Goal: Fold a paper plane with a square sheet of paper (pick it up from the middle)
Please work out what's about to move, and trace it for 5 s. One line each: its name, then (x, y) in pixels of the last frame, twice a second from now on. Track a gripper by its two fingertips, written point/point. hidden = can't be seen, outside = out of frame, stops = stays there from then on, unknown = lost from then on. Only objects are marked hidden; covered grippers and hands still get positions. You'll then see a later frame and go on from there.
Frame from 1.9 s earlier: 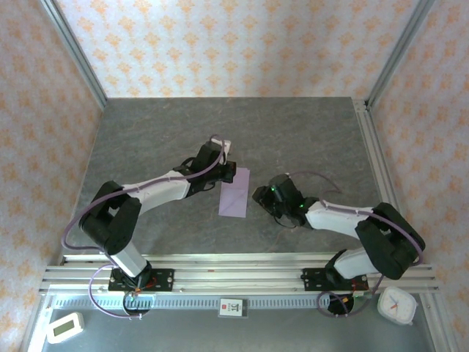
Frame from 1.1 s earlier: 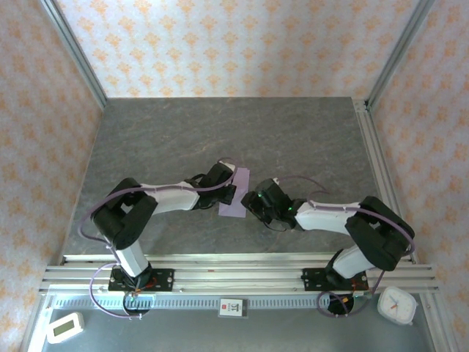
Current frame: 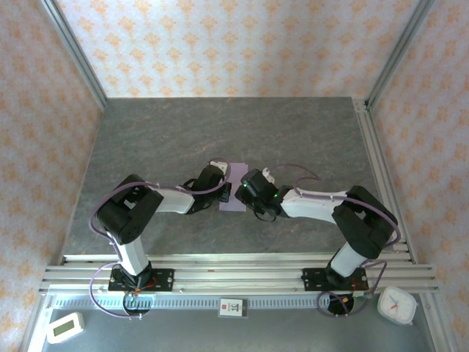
purple paper: (234, 187) (234, 188) (233, 186) (234, 184) (236, 184) (240, 183) (248, 184) (260, 187) (267, 189) (264, 189) (257, 191)
robot's left gripper: (228, 187)/(228, 187) (228, 187)/(229, 187) (228, 187)/(228, 187) (228, 187)/(229, 187) (229, 187)/(229, 187) (229, 191)/(229, 191) (214, 167)/(214, 167) (208, 164)/(208, 164) (207, 164)/(207, 164) (229, 169)/(230, 169) (236, 173)/(237, 173)
robot's right gripper: (240, 194)/(249, 199) (234, 197)/(240, 200) (234, 196)/(242, 201) (236, 185)/(241, 190) (238, 187)/(242, 192) (241, 185)/(241, 185) (269, 145)/(269, 145) (275, 174)/(275, 174) (253, 174)/(263, 176) (278, 189)/(278, 189) (264, 199)/(264, 199)

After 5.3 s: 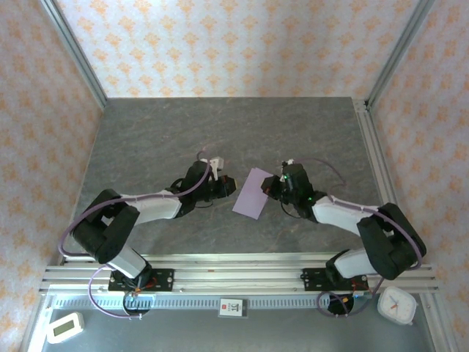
robot's left gripper: (236, 184)/(236, 183) (236, 184)/(237, 184) (231, 191)/(236, 190) (227, 199)/(233, 198) (235, 199)/(242, 198) (236, 195)/(244, 194) (234, 188)/(242, 188) (227, 192)/(236, 192) (234, 196)/(243, 196) (233, 188)/(241, 188) (236, 189)/(242, 189)

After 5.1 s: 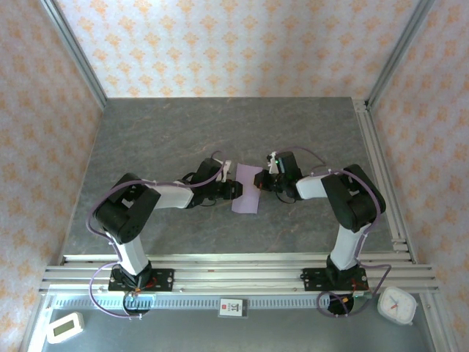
robot's left gripper: (236, 189)/(242, 189) (231, 189)/(238, 190) (235, 188)/(242, 188) (232, 189)/(237, 189) (235, 191)/(235, 191) (237, 190)/(237, 190) (238, 190)/(238, 190) (239, 193)/(239, 193) (240, 191)/(240, 191) (229, 179)/(234, 178) (247, 165)/(250, 164)
robot's right gripper: (254, 181)/(254, 181) (254, 181)/(254, 181) (254, 181)/(254, 181) (254, 181)/(254, 181) (253, 181)/(253, 181) (252, 177)/(259, 179) (238, 201)/(250, 198) (236, 212)/(251, 206) (245, 209)/(246, 209) (241, 211)/(241, 211) (241, 214)/(241, 214)

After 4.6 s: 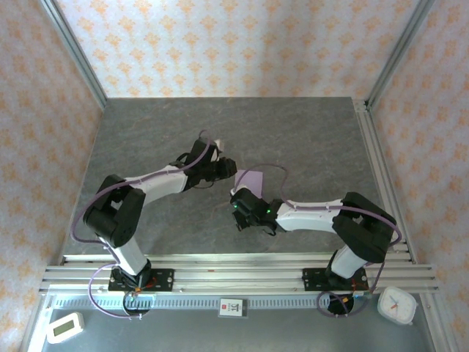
robot's left gripper: (231, 170)/(236, 168) (250, 172)/(251, 172) (248, 179)/(248, 179) (247, 179)/(248, 179) (247, 179)/(248, 179) (247, 179)/(248, 179) (247, 179)/(248, 179) (239, 175)/(239, 175) (240, 186)/(240, 186) (243, 190)/(243, 190) (242, 192)/(242, 192)
robot's right gripper: (240, 213)/(240, 213) (241, 214)/(241, 214) (245, 210)/(245, 210) (250, 199)/(250, 199) stops

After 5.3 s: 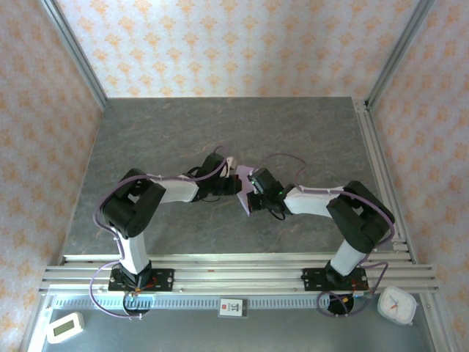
purple paper: (247, 187) (247, 186) (247, 186) (247, 185) (246, 185) (246, 185) (241, 188) (236, 191) stops
robot's left gripper: (241, 186)/(241, 186) (241, 187)/(241, 187) (241, 187)/(241, 187) (241, 187)/(241, 187) (239, 186)/(239, 186) (240, 186)/(240, 186) (240, 186)/(240, 186) (231, 198)/(231, 198) (231, 198)/(231, 198) (233, 194)/(233, 194) (247, 194)/(247, 194)
robot's right gripper: (252, 199)/(252, 199) (252, 199)/(252, 199) (250, 191)/(250, 191) (238, 195)/(238, 195) (240, 202)/(240, 202) (246, 208)/(246, 208) (255, 216)/(255, 216) (255, 202)/(255, 202) (251, 203)/(251, 203) stops

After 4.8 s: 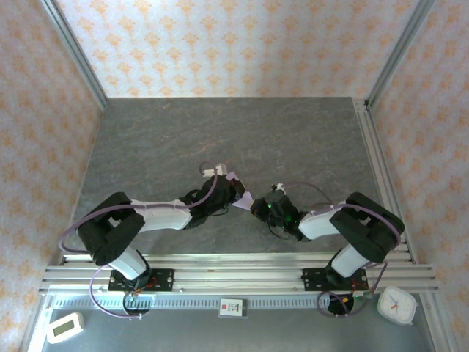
robot's left gripper: (243, 185)/(243, 185) (246, 203)/(246, 202) (241, 202)/(241, 202) (220, 194)/(221, 194) (217, 180)/(217, 180) (235, 193)/(235, 193) stops
robot's right gripper: (253, 205)/(253, 205) (253, 205)/(253, 205) (253, 205)/(253, 205) (253, 205)/(253, 205) (253, 205)/(253, 205) (251, 204)/(251, 204) (265, 200)/(266, 200) (239, 195)/(239, 195) (239, 198)/(239, 198) (246, 201)/(246, 201) (272, 196)/(272, 196)

